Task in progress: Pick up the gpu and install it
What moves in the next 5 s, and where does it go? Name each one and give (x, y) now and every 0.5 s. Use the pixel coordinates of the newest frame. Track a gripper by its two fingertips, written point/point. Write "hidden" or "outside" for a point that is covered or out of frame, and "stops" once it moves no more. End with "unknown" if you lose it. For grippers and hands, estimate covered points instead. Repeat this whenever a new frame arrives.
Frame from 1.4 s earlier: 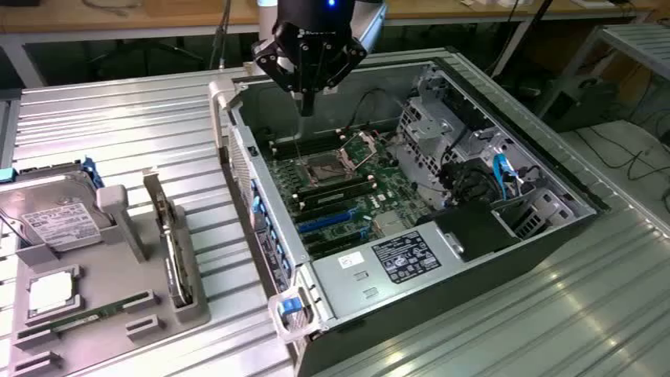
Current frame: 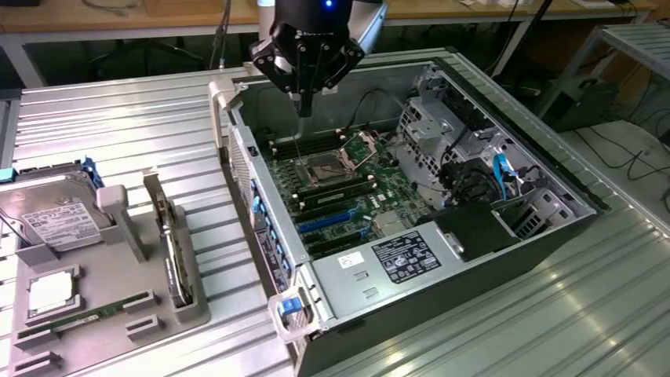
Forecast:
gripper: (304, 112)/(304, 112) (303, 113)/(302, 113) (301, 113)/(300, 113) (297, 114)/(297, 114) (293, 115)/(293, 115) (292, 115)/(291, 115) (288, 117)/(288, 117) (280, 119)/(280, 119) (269, 122)/(268, 122) (260, 124)/(259, 124) (251, 126)/(251, 126)

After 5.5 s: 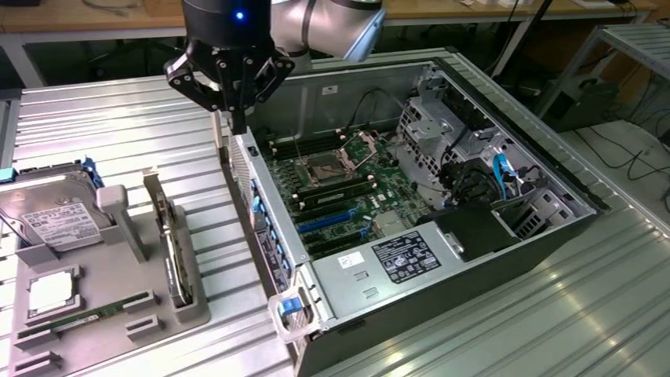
gripper: (242, 129)/(241, 129) (229, 132)/(229, 132) (213, 140)/(213, 140) (186, 149)/(185, 149) (176, 152)/(175, 152) (162, 155)/(162, 155) (143, 160)/(142, 160) (136, 169)/(135, 169) (127, 178)/(126, 179) stops

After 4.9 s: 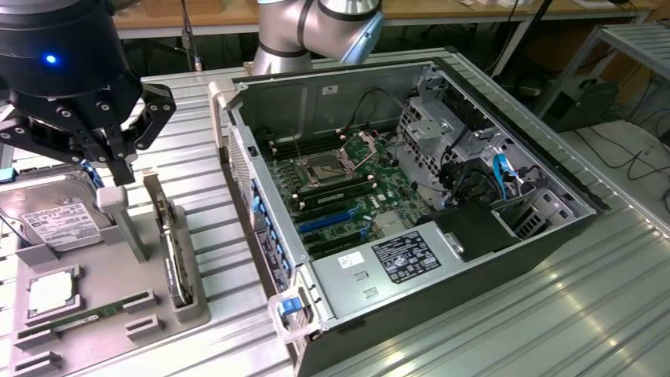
gripper: (127, 179)/(126, 179) (127, 178)/(126, 179) (137, 176)/(115, 181) (144, 174)/(108, 183) (150, 171)/(100, 183) (150, 172)/(101, 185) (151, 175)/(102, 188) (154, 178)/(106, 190) (160, 177)/(113, 190) (165, 177)/(118, 190) (167, 180)/(121, 192)

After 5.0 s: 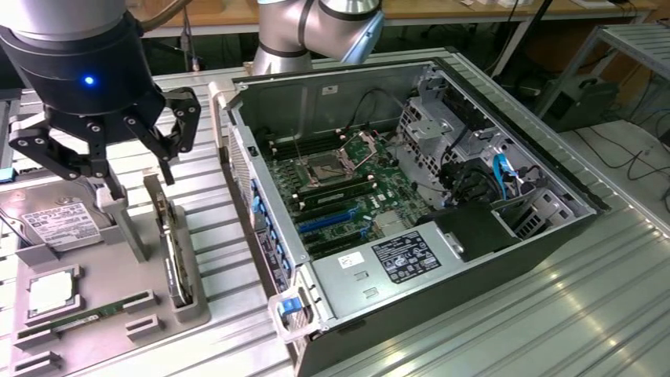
gripper: (167, 180)/(121, 192) (169, 183)/(123, 196) (170, 187)/(125, 200) (172, 192)/(128, 205) (173, 197)/(130, 210) (174, 198)/(131, 211) (174, 200)/(132, 212) (175, 201)/(132, 214) (175, 203)/(133, 215) (176, 206)/(135, 218) (177, 208)/(136, 221)

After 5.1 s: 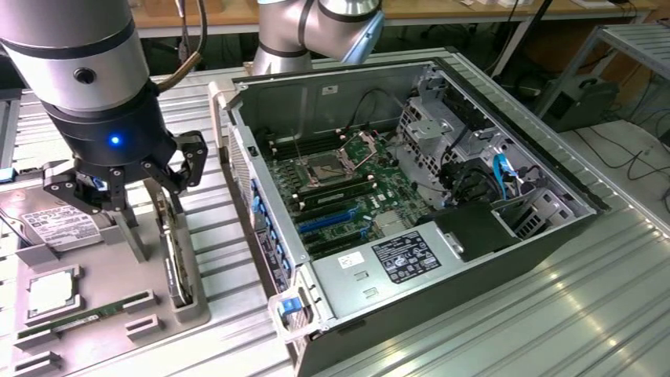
gripper: (177, 209)/(136, 221) (178, 211)/(137, 224) (179, 214)/(139, 226) (180, 218)/(141, 230) (181, 221)/(142, 233) (182, 223)/(143, 236) (182, 225)/(144, 237) (183, 227)/(145, 239) (183, 229)/(146, 241) (184, 231)/(147, 243) (185, 234)/(148, 246)

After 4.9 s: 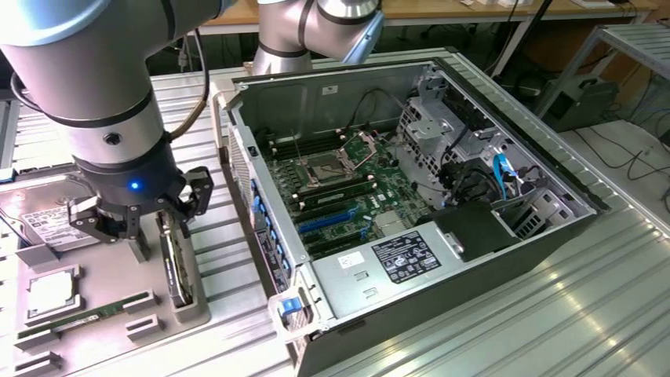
gripper: (185, 233)/(148, 246) (186, 236)/(149, 249) (187, 239)/(150, 252) (188, 245)/(152, 257) (190, 249)/(154, 261) (191, 251)/(155, 262) (191, 254)/(156, 265) (192, 256)/(157, 267) (192, 256)/(157, 268) (191, 256)/(158, 267) (187, 258)/(164, 266)

